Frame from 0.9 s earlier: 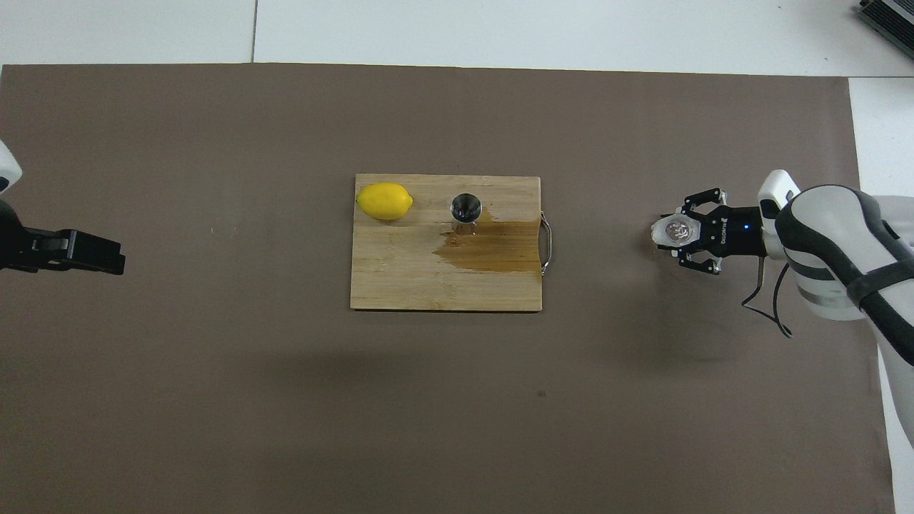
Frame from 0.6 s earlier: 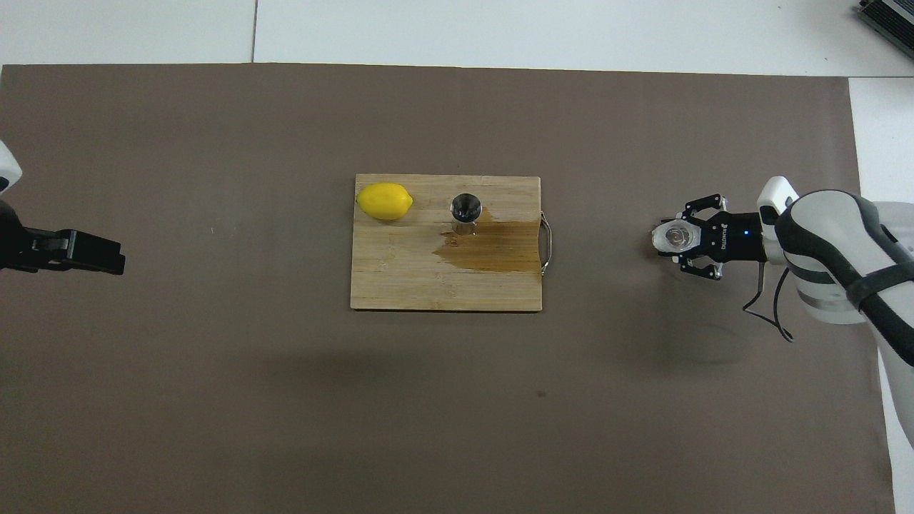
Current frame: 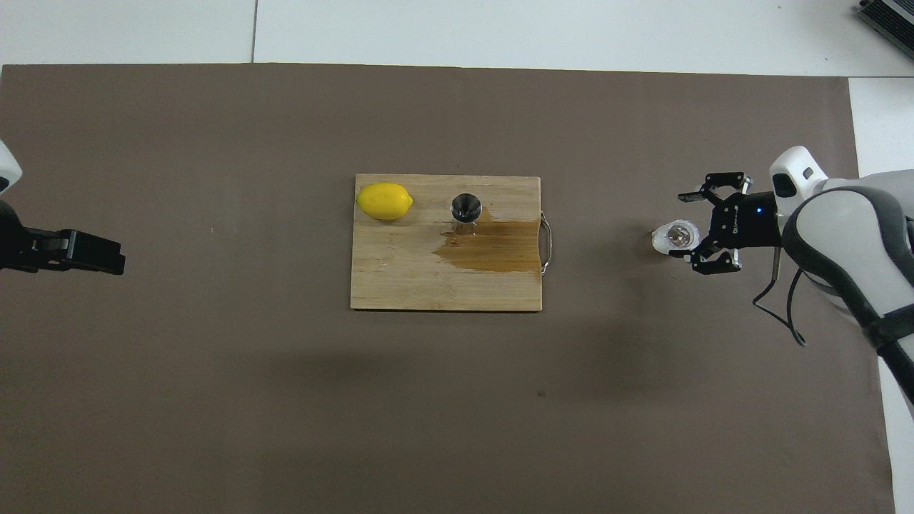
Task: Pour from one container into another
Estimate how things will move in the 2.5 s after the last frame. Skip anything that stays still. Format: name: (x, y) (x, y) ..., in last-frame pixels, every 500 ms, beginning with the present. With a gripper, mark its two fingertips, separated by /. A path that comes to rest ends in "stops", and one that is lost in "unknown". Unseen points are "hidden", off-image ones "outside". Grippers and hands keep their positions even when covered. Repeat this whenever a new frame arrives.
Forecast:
robot's right gripper: (680, 200)/(672, 251) (712, 222)/(688, 262) (767, 250)/(720, 271) (832, 267)/(762, 259) (869, 245)/(791, 232) (869, 232)/(792, 226)

